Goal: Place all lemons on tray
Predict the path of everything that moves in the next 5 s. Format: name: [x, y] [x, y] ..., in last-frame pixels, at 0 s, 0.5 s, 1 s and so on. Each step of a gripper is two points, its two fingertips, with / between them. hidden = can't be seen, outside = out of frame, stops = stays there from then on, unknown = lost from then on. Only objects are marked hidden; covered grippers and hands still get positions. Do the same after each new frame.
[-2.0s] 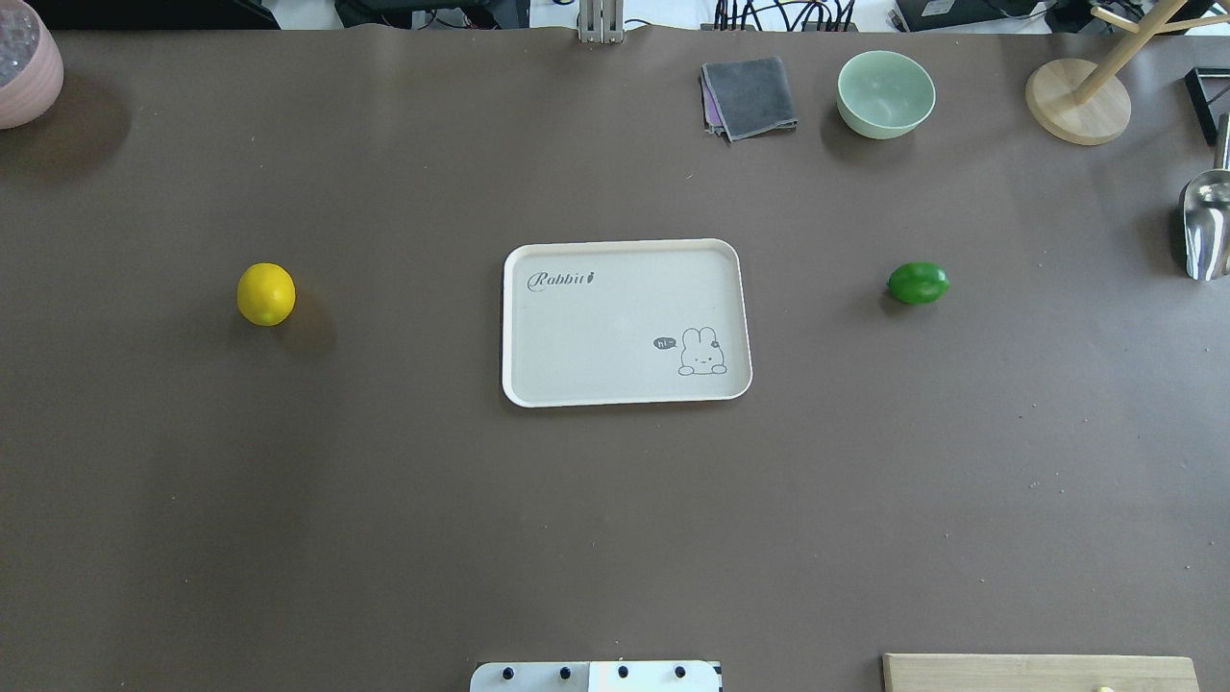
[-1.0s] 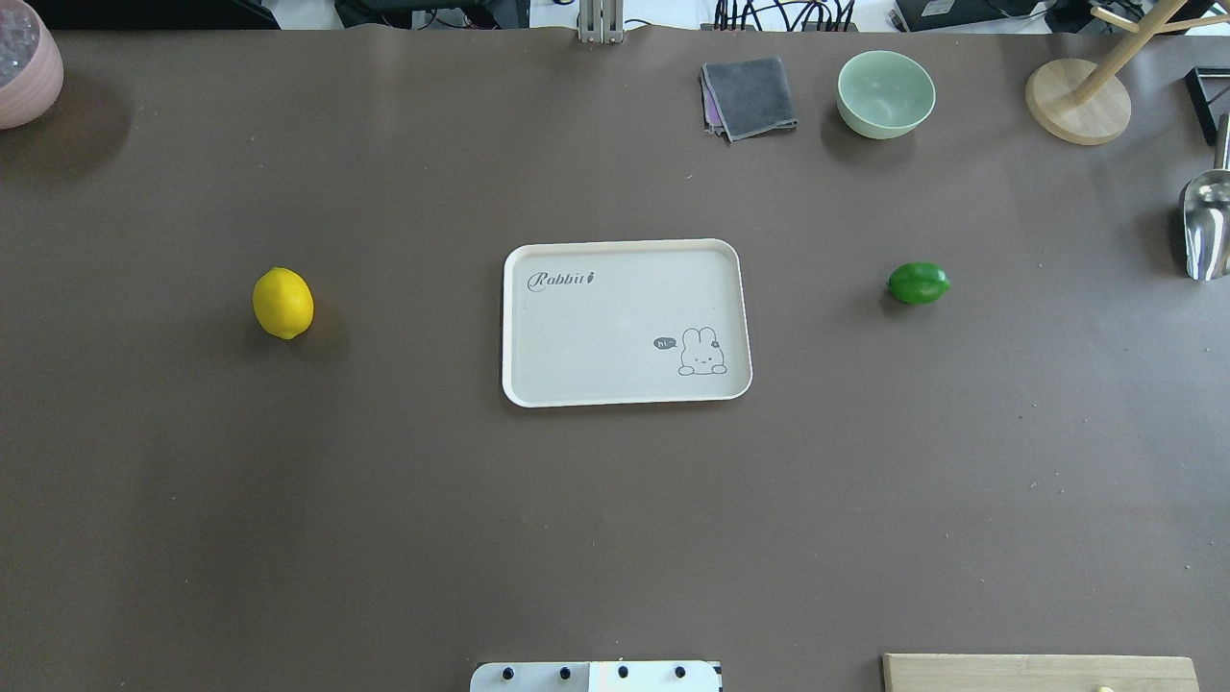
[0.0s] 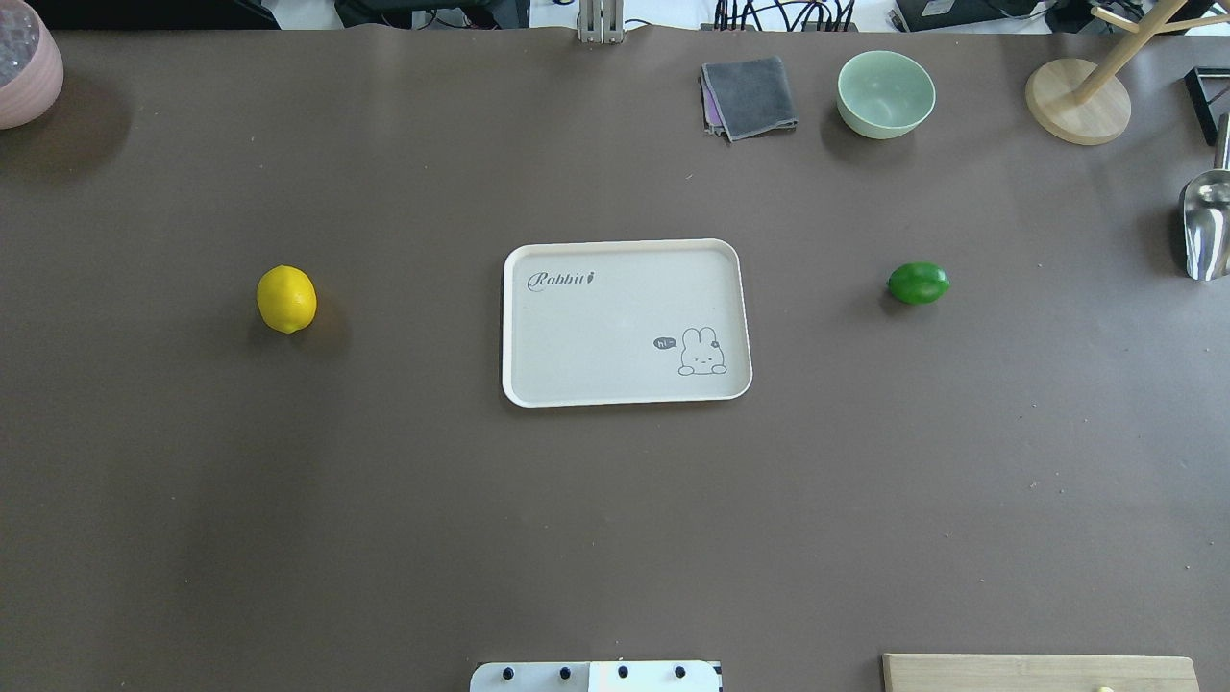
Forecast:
yellow lemon: [286, 298] [285, 299] [284, 300] [284, 300] [284, 300] [284, 300] [284, 300] [284, 300] [296, 297] [355, 272] [425, 260]
robot's left gripper: outside outside outside outside [72, 273]/[145, 272] [214, 297]/[287, 287] [244, 299]/[315, 288] [249, 304]/[315, 294] [268, 308]/[324, 300] [324, 282]/[374, 272] [417, 262]/[466, 244]
robot's right gripper: outside outside outside outside [1088, 233]/[1156, 231] [1020, 237]/[1088, 235] [979, 252]/[1047, 252] [969, 261]/[1037, 265] [955, 259]/[1023, 267] [935, 248]/[1003, 265] [938, 242]/[1001, 278]

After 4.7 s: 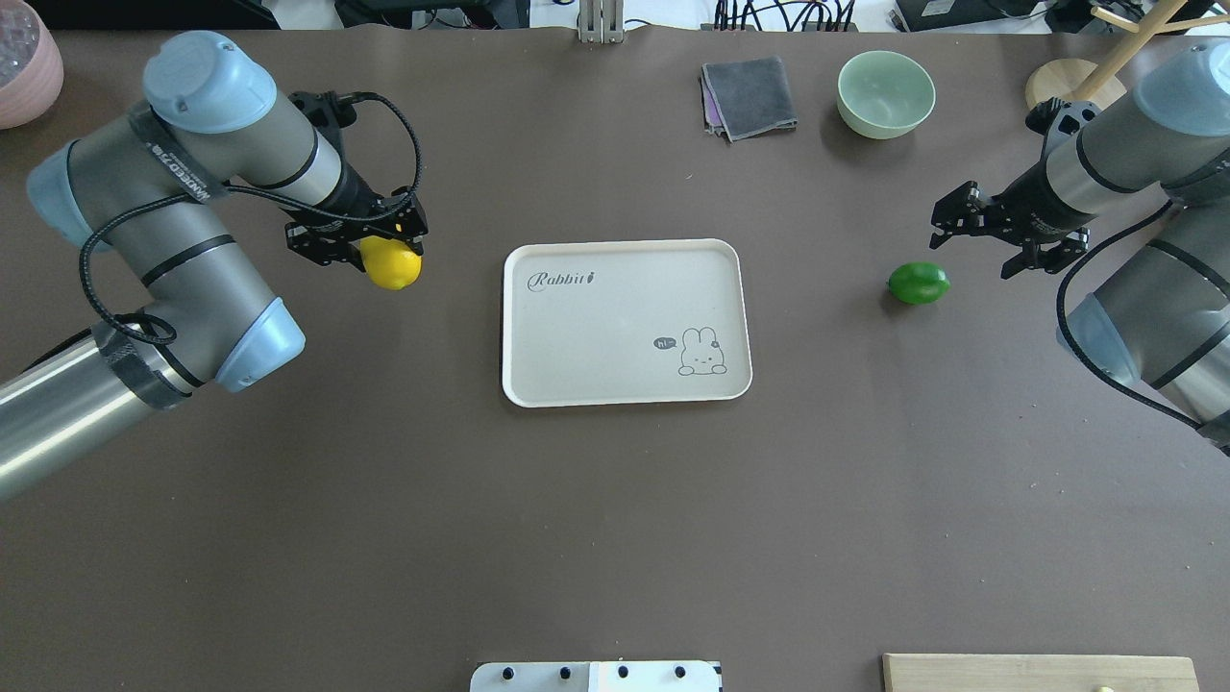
yellow lemon: [388, 258] [452, 262] [516, 266] [536, 274] [529, 276] [535, 306] [550, 319] [558, 323] [536, 327] [546, 321] [549, 321]
green lemon: [919, 283] [917, 283] [915, 283] [910, 278] [910, 268] [884, 244] [806, 258] [734, 278] [709, 283] [706, 265] [703, 267]
robot's left gripper: [365, 268]/[414, 254] [453, 261]/[503, 242] [506, 270]/[556, 253] [512, 282]/[563, 266] [505, 283]/[555, 268] [511, 313]/[561, 300] [518, 335]/[568, 325] [506, 321]/[575, 308] [495, 306]/[566, 293] [445, 302]/[516, 292] [297, 275]/[368, 282]
robot's right gripper: [934, 244]/[1001, 270] [937, 243]/[994, 286] [917, 266]/[966, 310] [897, 262]/[943, 303] [898, 254]/[927, 281] [870, 227]/[899, 255] [777, 244]/[808, 270] [717, 266]/[749, 291] [688, 262]/[727, 292] [754, 234]/[813, 275] [1002, 222]/[1070, 245]

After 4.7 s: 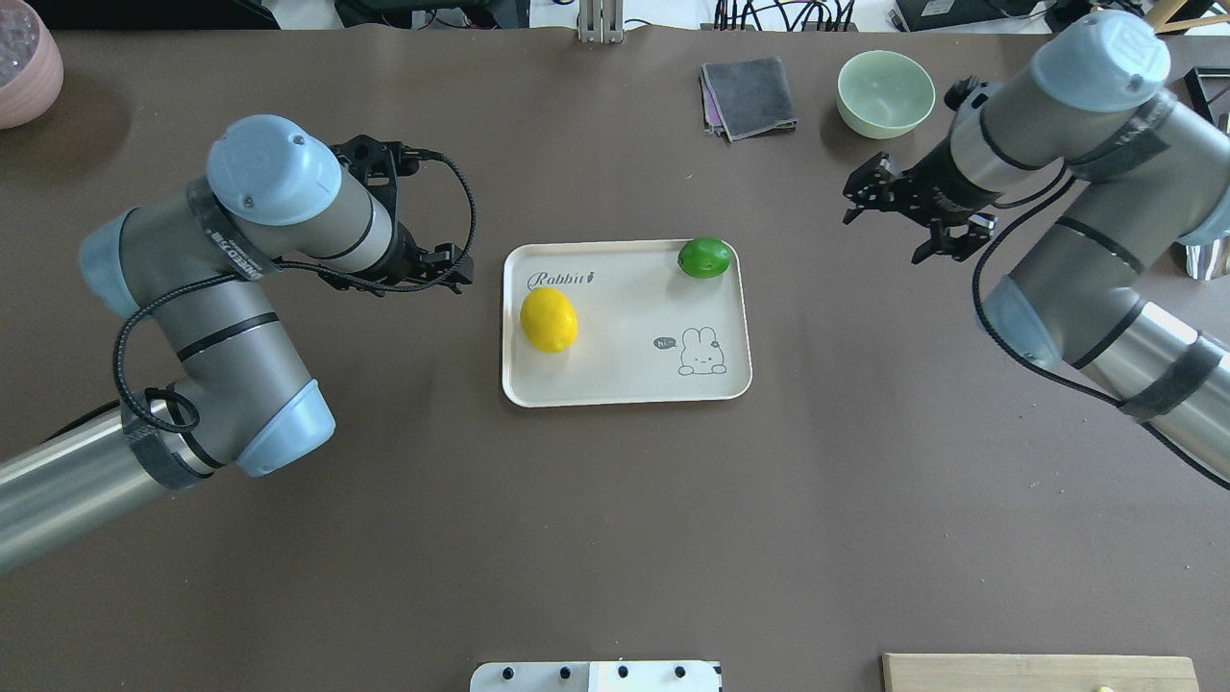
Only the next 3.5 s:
green lemon: [705, 258] [702, 274] [699, 290] [701, 291] [700, 287] stops
robot's left gripper: [384, 291]/[456, 289] [221, 269]/[292, 283] [32, 269]/[100, 300] outside/[11, 311] outside outside outside outside
robot's right gripper: [851, 222]/[914, 257] [1098, 236]/[1170, 251] outside outside outside outside outside outside

